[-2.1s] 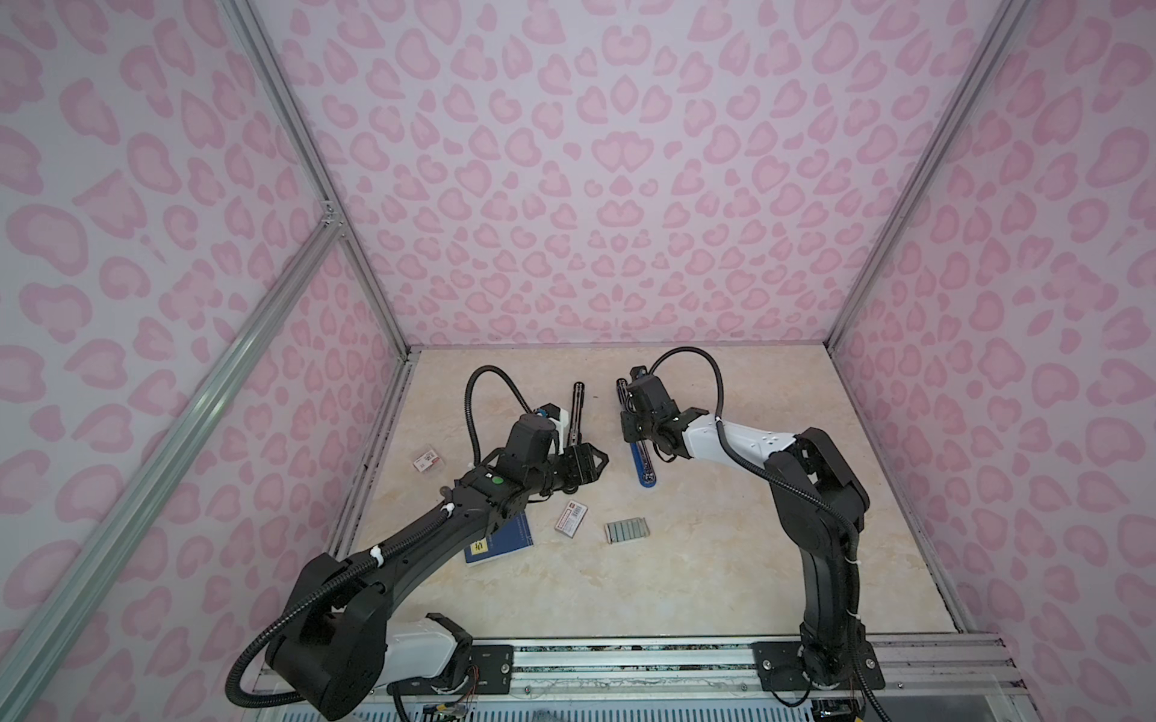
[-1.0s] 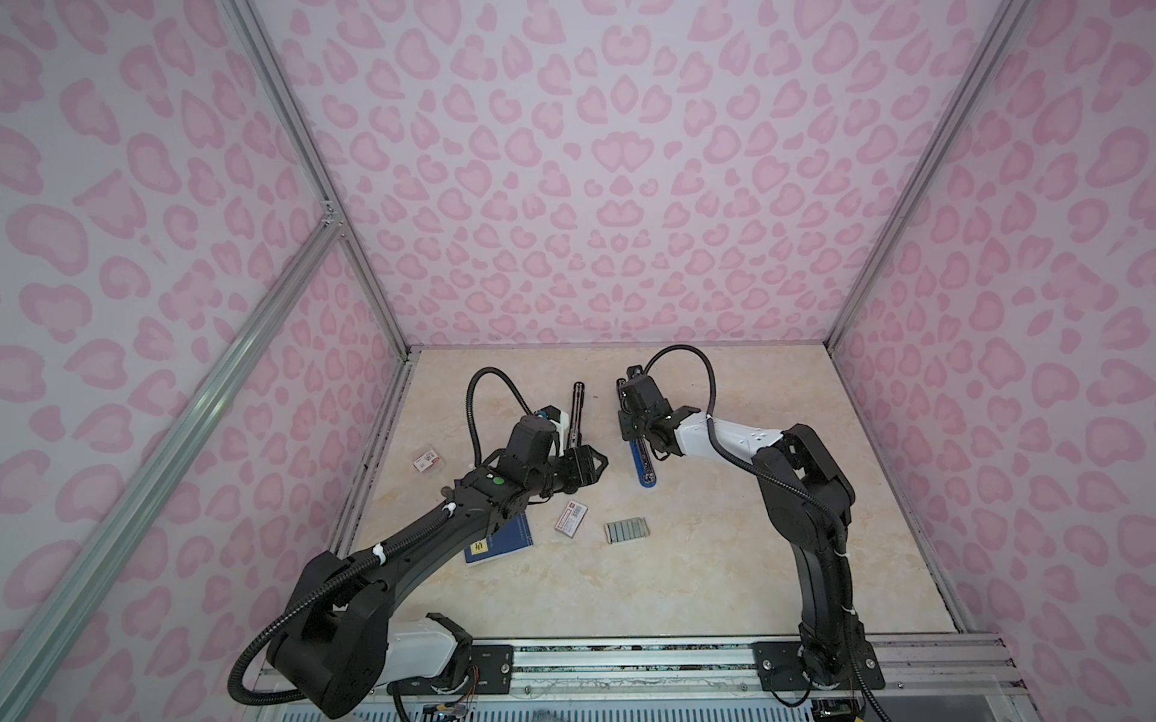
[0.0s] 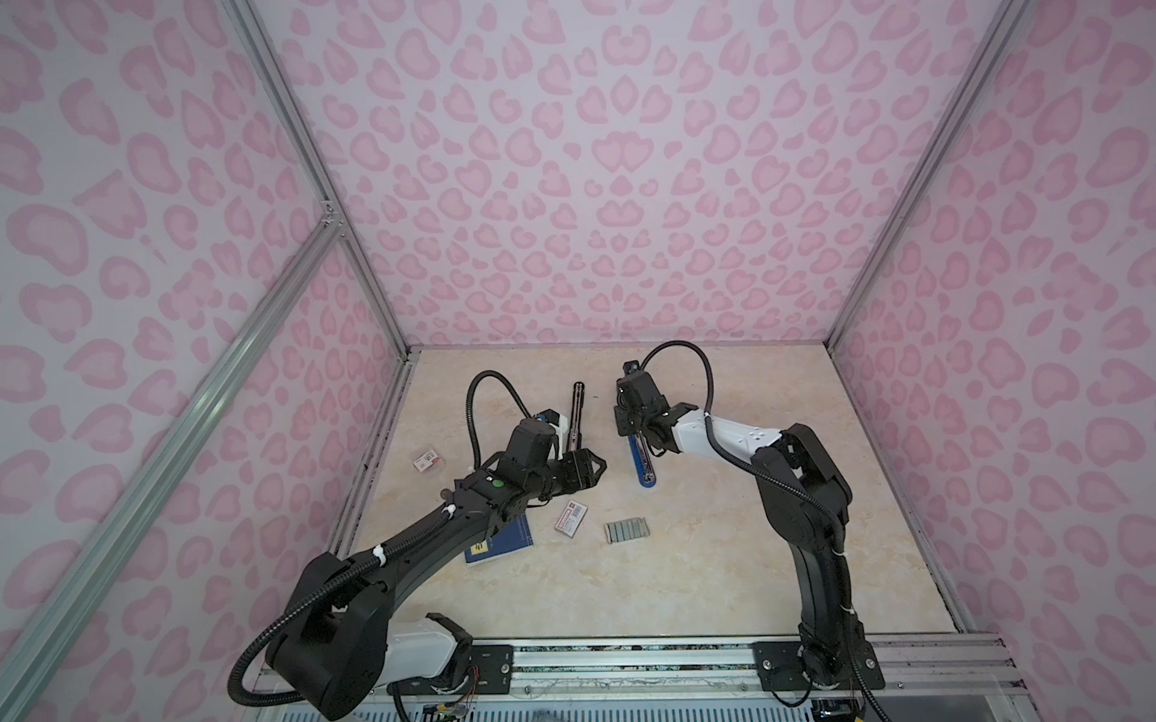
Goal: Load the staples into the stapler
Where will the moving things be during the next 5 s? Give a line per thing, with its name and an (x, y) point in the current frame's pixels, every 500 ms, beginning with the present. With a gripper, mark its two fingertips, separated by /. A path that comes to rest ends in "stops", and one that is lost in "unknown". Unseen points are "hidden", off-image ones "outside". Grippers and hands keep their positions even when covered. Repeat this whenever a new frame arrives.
robot's right gripper: (627, 410)/(631, 409) (629, 412)/(633, 411) (633, 418)/(636, 418) (632, 415)/(636, 414) (632, 420)/(636, 419) (633, 426)/(637, 425) (632, 434)/(644, 431) (639, 412)/(648, 410) (627, 419)/(636, 417) (621, 431)/(632, 428) (624, 433)/(635, 430)

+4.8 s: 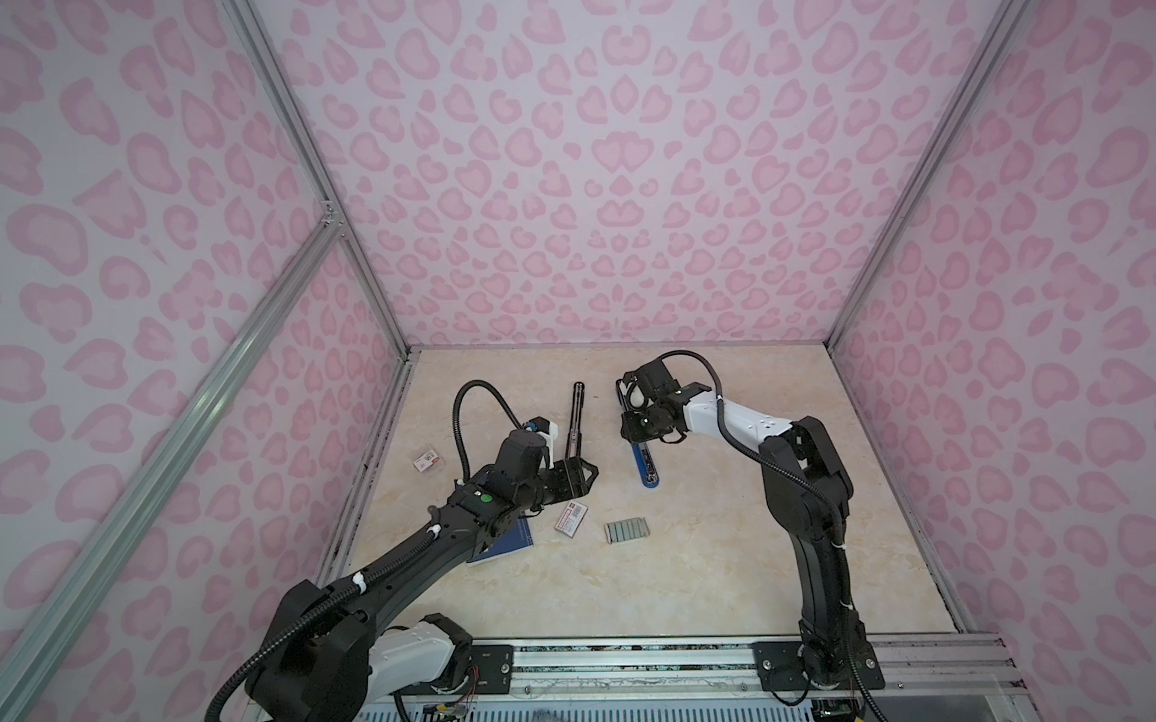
robot's right gripper: (622, 434)/(633, 432) (623, 429)/(635, 426) (627, 443)/(638, 440) (629, 454)/(640, 451) (631, 447)/(641, 445) (633, 461)/(643, 459) (630, 452)/(643, 448) (632, 459)/(643, 456) (635, 460)/(647, 456) (665, 462)/(676, 460) (633, 477)/(644, 473)

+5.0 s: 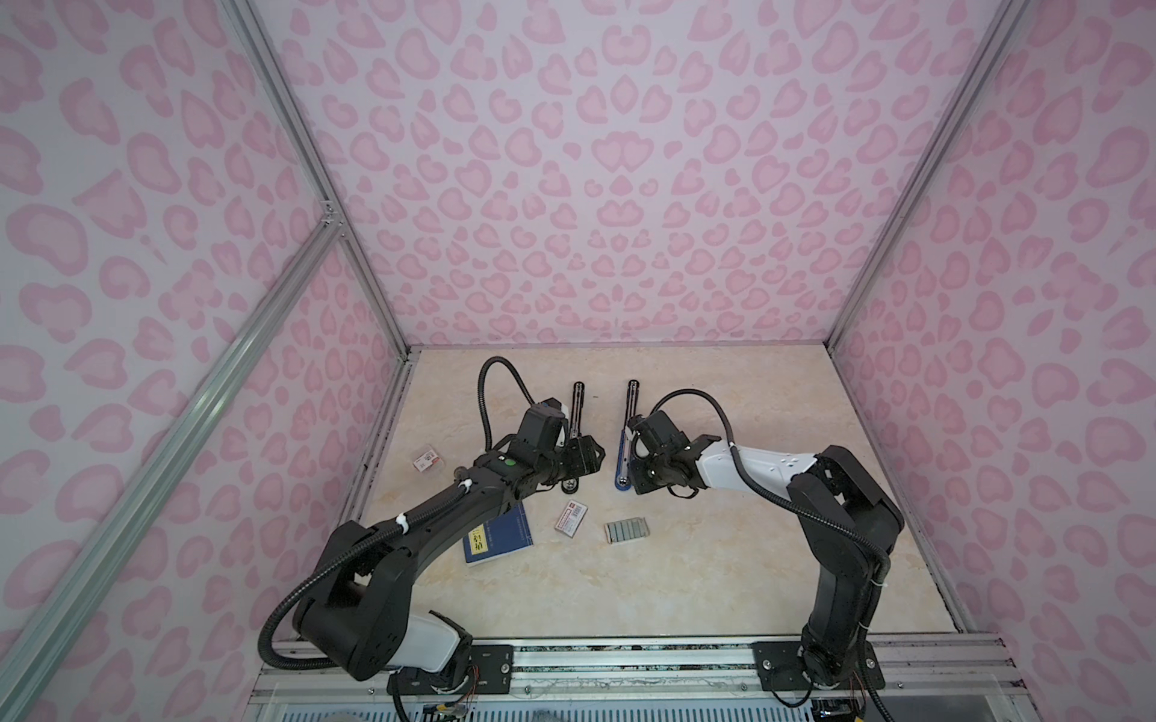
blue stapler: (627, 437) (627, 437) (627, 437) (650, 451) (665, 470) (667, 473) (670, 476) stops
robot's left gripper: (576, 461)/(604, 453) (603, 429)/(631, 424) (622, 415)/(647, 413) (659, 436)/(681, 437) (674, 454)/(698, 462) (688, 442)/(711, 456) (694, 455)/(708, 466) stops
robot's right gripper: (632, 478)/(643, 474) (671, 482)/(685, 480) (699, 500)/(713, 500) (706, 501)/(721, 502) (734, 490)/(755, 497) (748, 481)/(766, 492) (745, 480)/(762, 492) (734, 472)/(750, 483) (725, 453)/(738, 466) (717, 433)/(723, 448) (711, 435)/(714, 444)

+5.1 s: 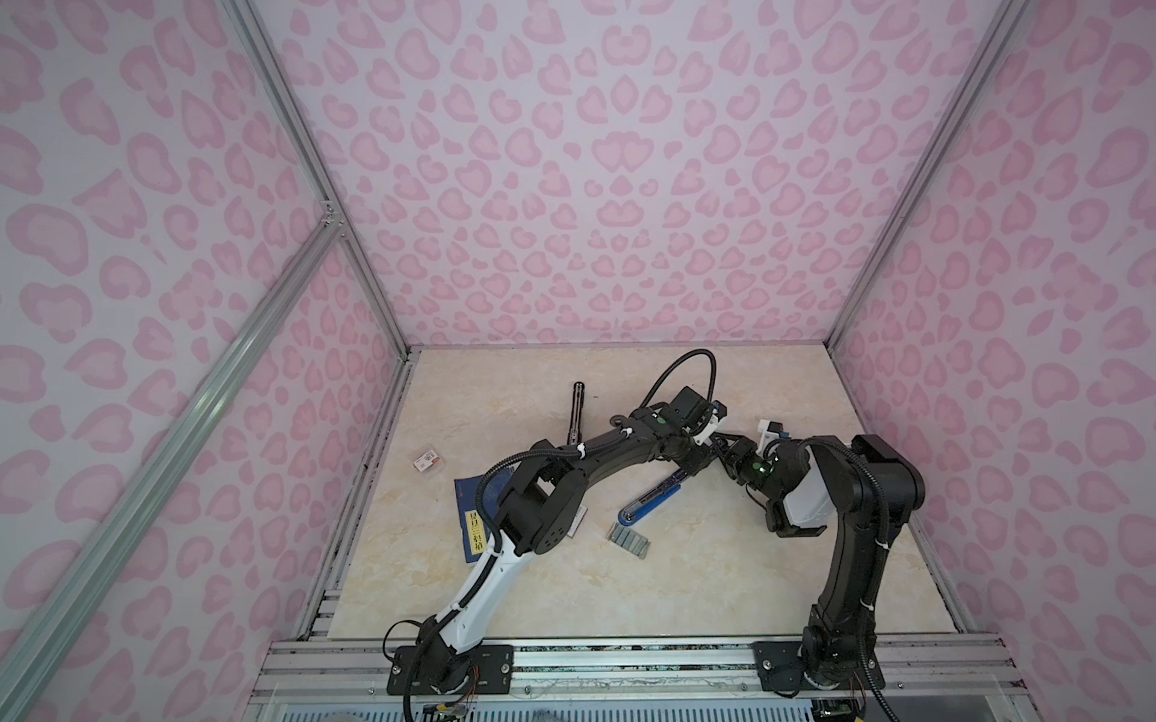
robot's left gripper: (697, 453)/(710, 464) (654, 456)/(671, 470) (605, 492)/(629, 509) (618, 502)/(634, 521) (621, 512)/(633, 526) (626, 512)/(634, 521) (628, 510)/(632, 515) (629, 502)/(634, 507) (630, 499)/(635, 503) stops
robot's right gripper: (712, 435)/(715, 444) (713, 435)/(716, 445) (707, 436)/(710, 445) (704, 434)/(707, 442) (702, 433)/(705, 441) (702, 433)/(705, 441) (704, 426)/(708, 434) (694, 419)/(702, 425) (681, 424)/(691, 427) (667, 430)/(679, 430) (659, 436)/(672, 434)

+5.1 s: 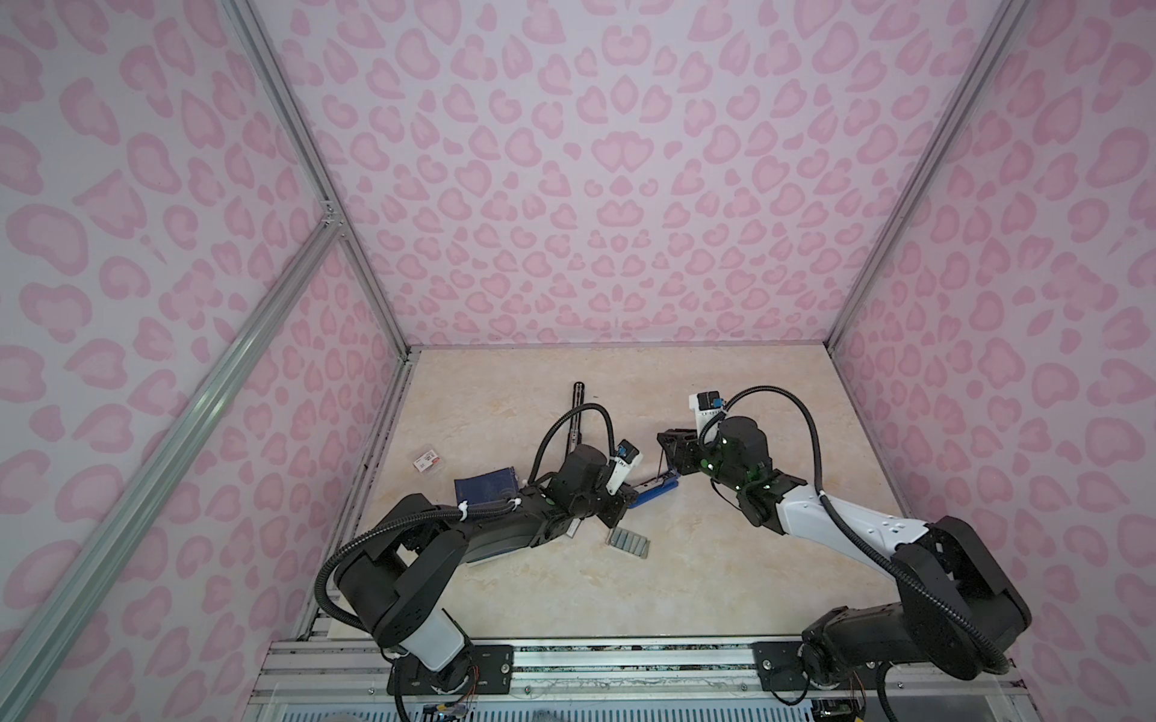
robot's left gripper: (632, 491)/(637, 495) (635, 482)/(640, 487) (638, 475)/(643, 479) (639, 471)/(644, 475) (635, 476)/(640, 480) (631, 485)/(638, 490) (623, 483)/(638, 495) (632, 464)/(649, 477) (635, 475)/(644, 483) stops
robot's right gripper: (658, 437)/(671, 435) (652, 442)/(666, 439) (646, 448)/(661, 443) (636, 457)/(652, 451) (641, 464)/(659, 457) (686, 474)/(706, 471) (691, 475)/(711, 473) stops

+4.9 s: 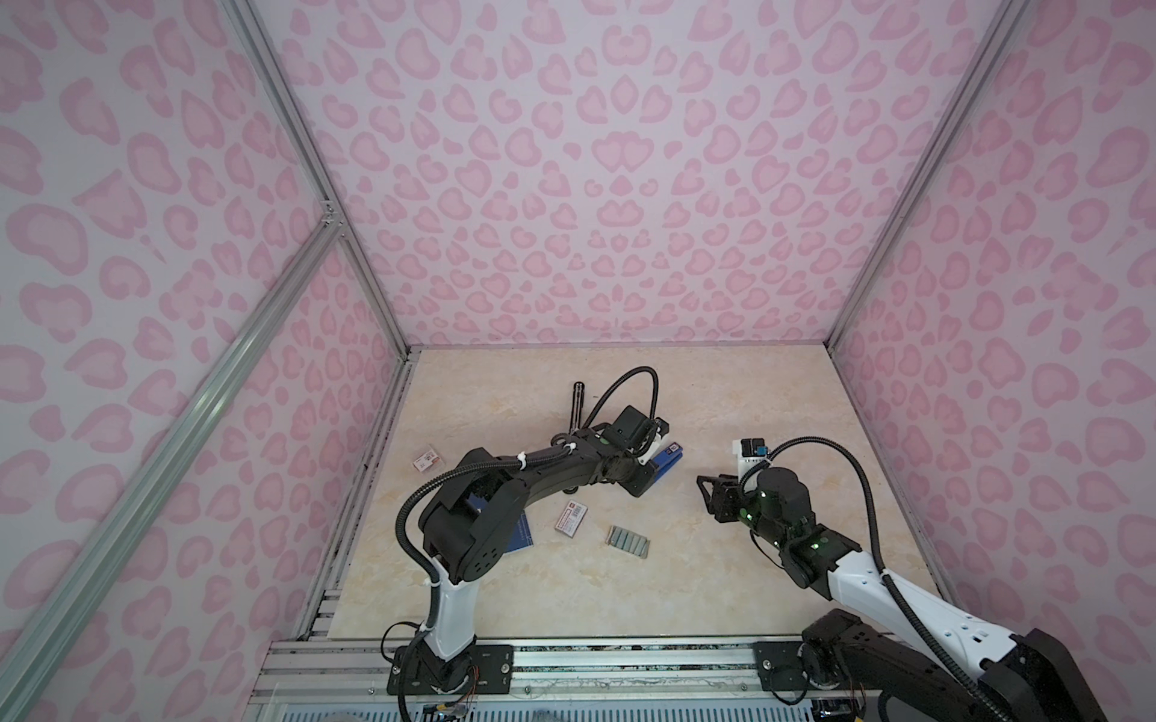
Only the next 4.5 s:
blue stapler: (657, 467) (661, 448) (663, 434) stops
robot's left gripper: (640, 475)/(649, 482) (648, 452)/(657, 457) (650, 432)/(665, 438) (633, 428)/(656, 436) (589, 443)/(612, 446) (580, 490)/(599, 491) (593, 518)/(611, 520) (599, 527)/(615, 529) (628, 538)/(638, 541) (638, 547)/(649, 550)
robot's right gripper: (699, 479)/(718, 478) (704, 482)/(724, 481) (711, 482)/(731, 482) (711, 478)/(731, 478) (695, 481)/(715, 480) (675, 503)/(692, 498) (671, 522)/(688, 517) (666, 532)/(682, 527) (665, 535)/(681, 531) (679, 537)/(695, 534)

